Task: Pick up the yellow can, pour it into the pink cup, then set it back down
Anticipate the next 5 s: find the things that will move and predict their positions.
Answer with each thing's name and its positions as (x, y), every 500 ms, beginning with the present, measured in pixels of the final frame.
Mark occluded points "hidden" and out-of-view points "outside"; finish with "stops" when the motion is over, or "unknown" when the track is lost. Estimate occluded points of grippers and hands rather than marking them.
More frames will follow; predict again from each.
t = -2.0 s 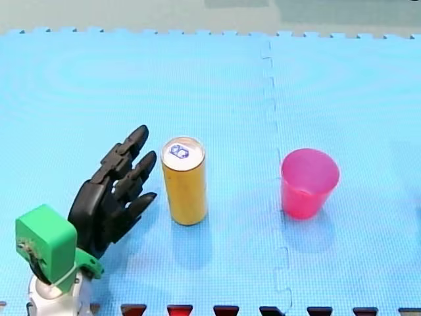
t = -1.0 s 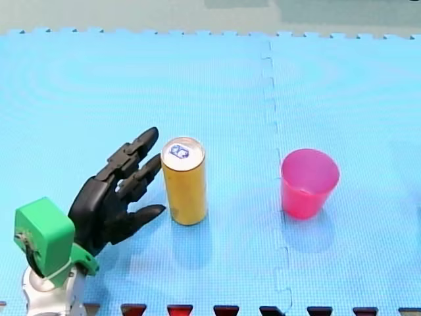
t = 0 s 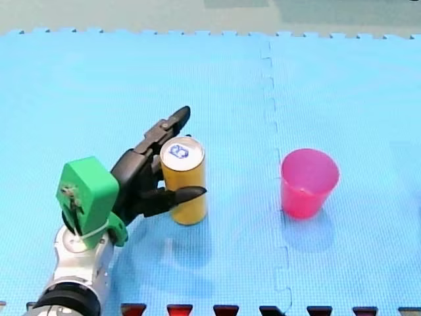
yellow can: (185, 181) (194, 180) (202, 183) (200, 180) (196, 179) (202, 172) (221, 156) (240, 163) (262, 142) (301, 149) (307, 148)
robot's left hand: (190, 161) (215, 161) (224, 175) (226, 182) (220, 181) (225, 171) (231, 155) (238, 160) (259, 137) (262, 129) (259, 132)
robot's right hand: outside outside outside outside outside outside outside outside (418, 139) stops

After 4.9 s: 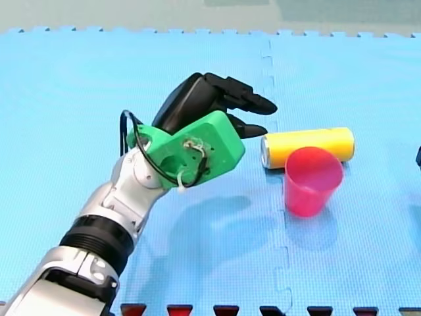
robot's left hand: (259, 132) (257, 134) (246, 146) (203, 120) (183, 132) (183, 138) (182, 139) (180, 139) (182, 136) (179, 134) (166, 134)
robot's right hand: (416, 139) (416, 140) (416, 141) (415, 143) (420, 146) outside outside outside outside outside (404, 131)

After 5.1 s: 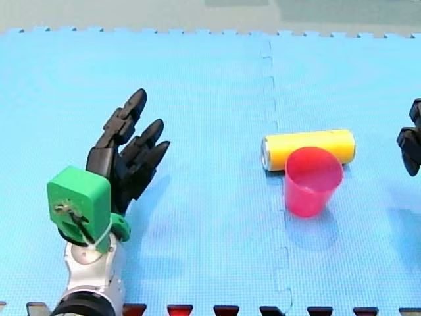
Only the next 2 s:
robot's left hand: (165, 132) (165, 129) (167, 123) stops
robot's right hand: (401, 128) (390, 122) (382, 118) (381, 114) (381, 111)

